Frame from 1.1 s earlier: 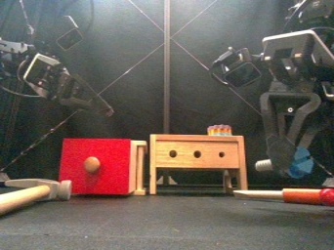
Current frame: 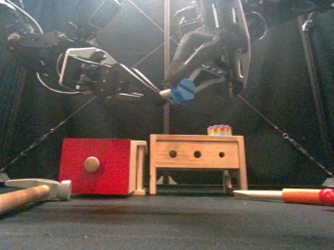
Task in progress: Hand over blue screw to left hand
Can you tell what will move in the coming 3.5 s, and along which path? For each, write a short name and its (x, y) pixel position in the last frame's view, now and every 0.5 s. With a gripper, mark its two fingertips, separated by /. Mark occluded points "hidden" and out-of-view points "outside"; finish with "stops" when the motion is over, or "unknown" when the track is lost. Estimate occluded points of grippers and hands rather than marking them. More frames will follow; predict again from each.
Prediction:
blue-headed wooden screw: (180, 92) (181, 92) (182, 97) (174, 91) (171, 98) (171, 97) (175, 92) (174, 97)
left gripper: (166, 95)/(164, 102) (170, 93)/(169, 101) (171, 90)/(170, 99) (170, 86)/(169, 97) (168, 91)/(166, 112) (165, 95)/(165, 115) (165, 101)/(163, 119) (167, 95)/(168, 113)
right gripper: (164, 86)/(174, 98) (164, 86)/(175, 98) (165, 89)/(178, 99) (158, 83)/(172, 97) (155, 90)/(170, 103) (155, 89)/(170, 102) (159, 83)/(174, 98) (159, 86)/(174, 101)

